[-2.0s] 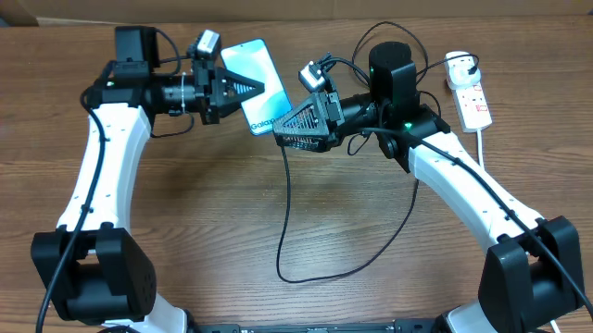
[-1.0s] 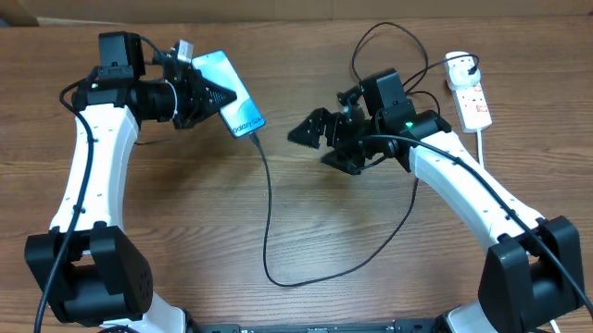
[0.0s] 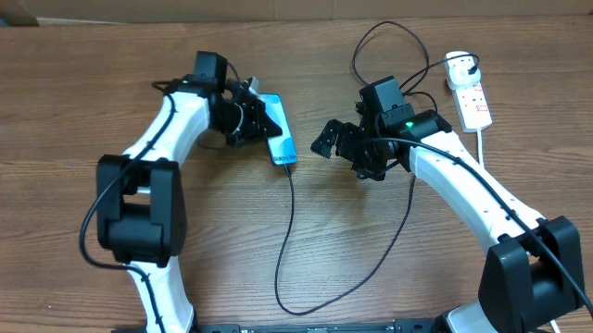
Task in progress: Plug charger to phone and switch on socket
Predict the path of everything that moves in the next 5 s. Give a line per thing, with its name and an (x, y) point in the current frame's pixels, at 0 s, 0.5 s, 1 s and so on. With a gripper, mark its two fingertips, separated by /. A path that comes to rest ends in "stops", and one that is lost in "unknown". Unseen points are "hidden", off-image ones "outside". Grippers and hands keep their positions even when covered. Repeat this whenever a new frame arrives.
blue-screen smartphone: (277, 129) (290, 136) (291, 134) (289, 135) (291, 137) stops
robot's left gripper: (281, 134)/(281, 134) (295, 138)/(295, 138) (293, 136)/(294, 136) (289, 138)/(290, 138) (286, 139)/(291, 137) (281, 145)/(288, 142) (278, 151)/(281, 149) (235, 105)/(239, 103) (148, 83)/(203, 70) (144, 99)/(199, 86) (154, 102)/(207, 89)
robot's right gripper: (316, 149)/(353, 166) (317, 150)/(353, 167) (317, 151)/(354, 168) (317, 152)/(354, 169) (316, 154)/(353, 171) (317, 155)/(354, 172) (317, 156)/(354, 172) (343, 143)/(383, 159) (445, 101)/(484, 131) (515, 96)/(547, 135) (515, 71)/(548, 103)

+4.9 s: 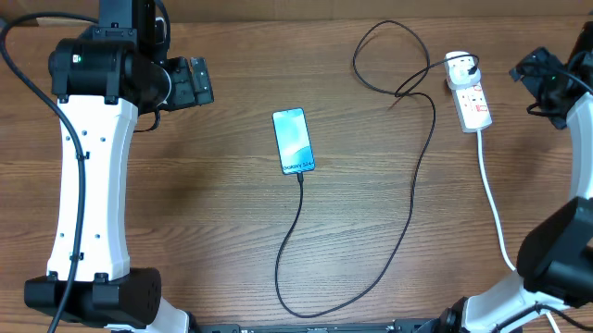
robot's right gripper: (522, 70)/(554, 106) (502, 76)/(535, 103) (499, 83)/(531, 108) (485, 90)/(518, 113) (483, 88)/(516, 111) (482, 87)/(514, 111) (480, 88)/(512, 112) (478, 89)/(510, 113) (475, 94)/(507, 117) (522, 54)/(563, 84) (508, 97)/(551, 129)

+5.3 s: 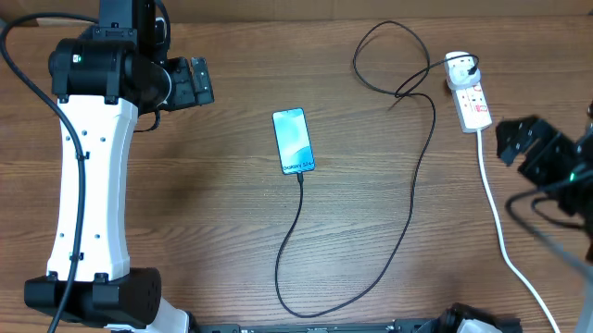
robot's right gripper: (501, 131)/(546, 162) (484, 174)/(529, 207) (482, 171)/(527, 205) (482, 153)/(531, 179) (438, 170)/(488, 172) (432, 179)/(483, 174) (424, 180)/(473, 171) (421, 186)/(475, 171) (418, 186)/(472, 171) (413, 189)/(463, 177) (414, 190)/(463, 182)

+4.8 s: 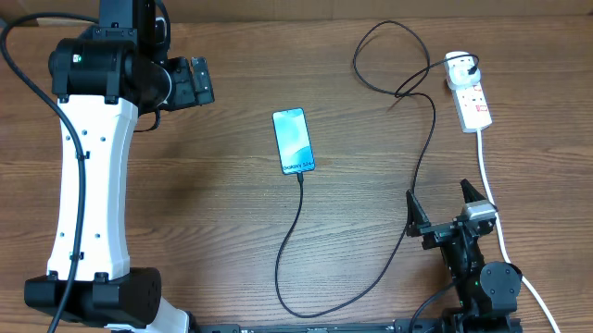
robot's left gripper: (155, 102)/(208, 89) (155, 102)/(208, 89) (155, 102)/(208, 89) (155, 102)/(208, 89) (155, 102)/(208, 89) (155, 102)/(208, 89) (154, 116)/(207, 103) (154, 131)/(206, 119) (146, 163)/(200, 151) (145, 172)/(199, 162) (167, 173)/(219, 173)

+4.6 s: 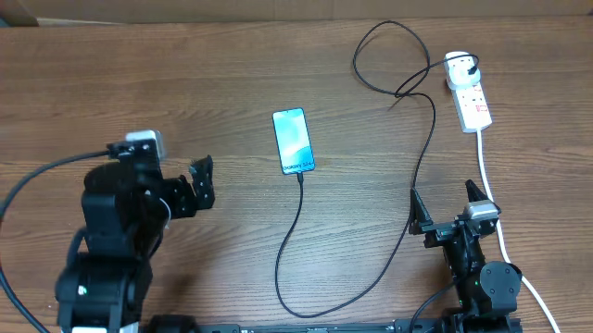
robot's left gripper: (153, 167)/(206, 161) (171, 171)/(222, 175) (171, 167)/(224, 179) (171, 176)/(224, 188) (156, 185)/(211, 192) (135, 191)/(192, 188) (134, 186)/(189, 182) (131, 190)/(185, 182) (145, 198)/(196, 193) stops

